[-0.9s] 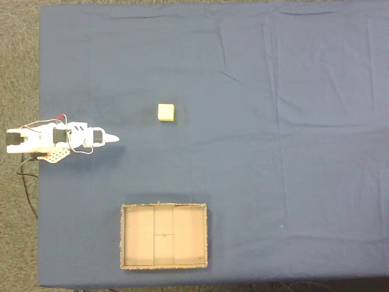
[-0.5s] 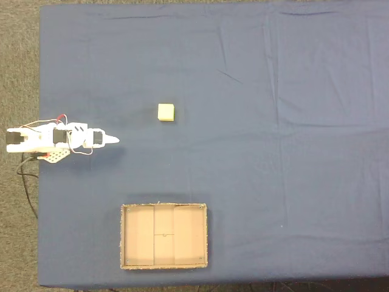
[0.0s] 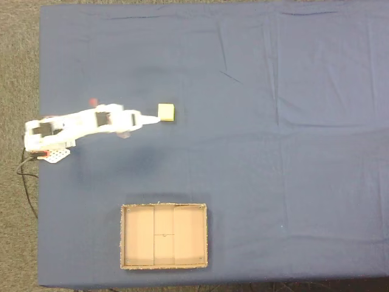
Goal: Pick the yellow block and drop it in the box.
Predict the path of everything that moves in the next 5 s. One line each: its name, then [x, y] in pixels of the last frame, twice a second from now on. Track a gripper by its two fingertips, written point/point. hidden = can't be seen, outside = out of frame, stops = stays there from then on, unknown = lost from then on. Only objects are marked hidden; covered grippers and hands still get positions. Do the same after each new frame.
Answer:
yellow block: [166, 113] [166, 113] [163, 115] [142, 151] [140, 229] [150, 233] [161, 236] [165, 237] stops
gripper: [143, 122]/[126, 127] [159, 110]/[141, 116] [163, 114]/[152, 117] [130, 164]/[125, 165] [144, 233]/[135, 229] [149, 232]/[134, 227] [127, 135]/[127, 135] [121, 135]/[121, 135] [120, 138]/[120, 138] stops

